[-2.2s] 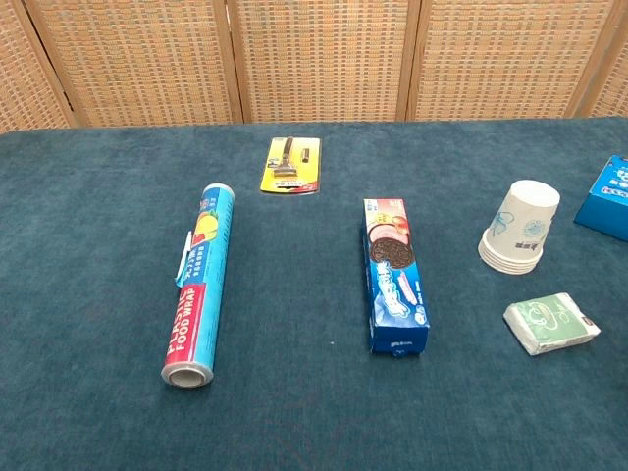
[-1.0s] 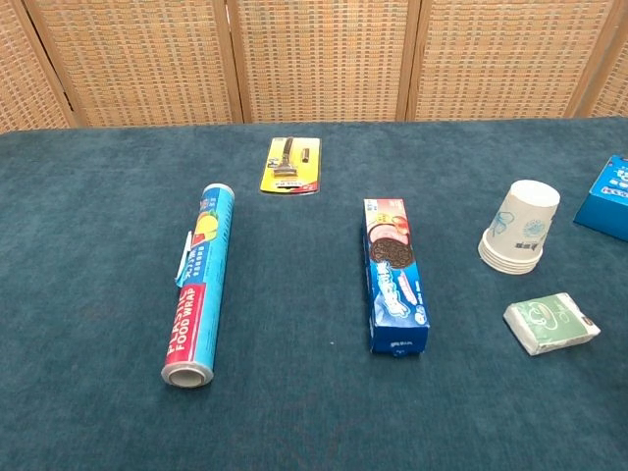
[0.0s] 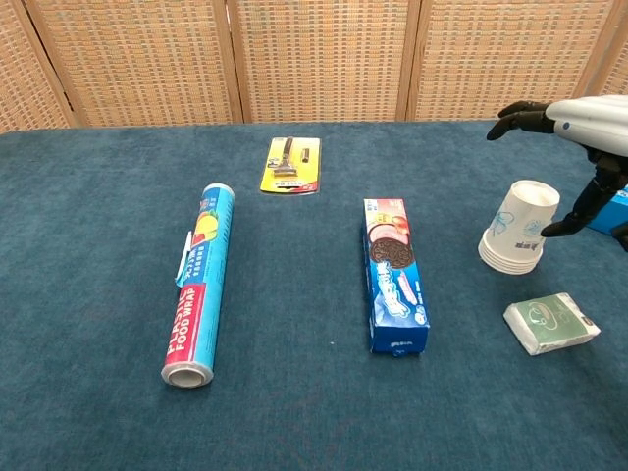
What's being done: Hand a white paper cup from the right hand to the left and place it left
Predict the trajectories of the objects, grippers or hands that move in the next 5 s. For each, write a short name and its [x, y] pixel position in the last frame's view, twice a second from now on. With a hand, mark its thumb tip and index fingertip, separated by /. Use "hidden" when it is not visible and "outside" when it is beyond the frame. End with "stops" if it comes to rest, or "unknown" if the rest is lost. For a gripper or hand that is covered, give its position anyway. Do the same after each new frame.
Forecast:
stack of white paper cups: [520, 226] [520, 226] [520, 226] [521, 228] [507, 212] [476, 160] [382, 103] [291, 100] [264, 70] [260, 50] [263, 56]
white paper cup with purple flower: [517, 233] [517, 233] [517, 233] [518, 235] [503, 219] [471, 167] [375, 111] [284, 108] [257, 77] [253, 55] [256, 62]
left robot hand: outside outside outside outside outside outside outside outside [38, 190]/[19, 84] [69, 151]/[54, 89] [117, 104]/[106, 90]
right robot hand: [543, 233]/[489, 137] [537, 225]/[493, 153] [544, 245]/[503, 186] [539, 246]/[513, 199] [521, 232]/[502, 180] [488, 182]/[478, 122] [393, 127]/[397, 49] [298, 121]/[313, 45] [266, 87]/[293, 23] [261, 64]/[293, 5] [264, 71]/[297, 13]

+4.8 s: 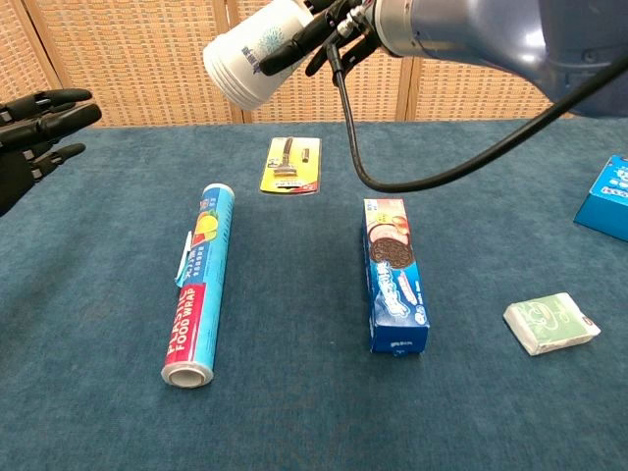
stack of white paper cups: [259, 52] [268, 62] [275, 63] [282, 64] [289, 67] [295, 76] [298, 76] [313, 68] [346, 70] [389, 114] [452, 136]
white paper cup with purple flower: [252, 58] [261, 68] [268, 69] [275, 70] [282, 73] [288, 81] [291, 82] [262, 98] [194, 133] [131, 123] [58, 136]
left robot hand: [99, 112]/[90, 94] [144, 93]/[129, 83] [190, 103]/[180, 94] [223, 94]/[214, 87] [242, 97]/[237, 89] [255, 103]/[252, 93] [262, 103]/[257, 94] [234, 106]/[231, 98] [187, 108]/[180, 97] [130, 103]/[121, 90] [67, 132]/[60, 119]
right robot hand: [261, 67]/[294, 8] [269, 79]/[300, 21] [276, 80]/[308, 22] [284, 81]/[316, 23] [290, 84]/[323, 27] [297, 92]/[328, 35] [300, 92]/[330, 34] [315, 87]/[346, 28] [348, 89]/[378, 29] [394, 134]/[415, 69] [458, 156]/[471, 90]

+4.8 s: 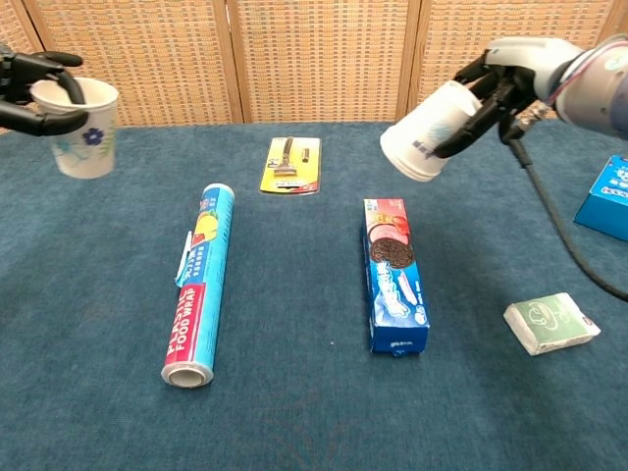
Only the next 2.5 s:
stack of white paper cups: [429, 132] [487, 142] [509, 178] [495, 182] [483, 185] [483, 185]
white paper cup with purple flower: [80, 127] [27, 151] [117, 220] [116, 226] stops
left robot hand: [86, 117]/[80, 103] [38, 154]/[31, 143] [46, 182]/[71, 132] outside outside outside
right robot hand: [435, 152]/[451, 85] [494, 163]/[499, 98] [518, 197]/[511, 137] [552, 210]/[524, 129] [579, 221]/[534, 122] outside

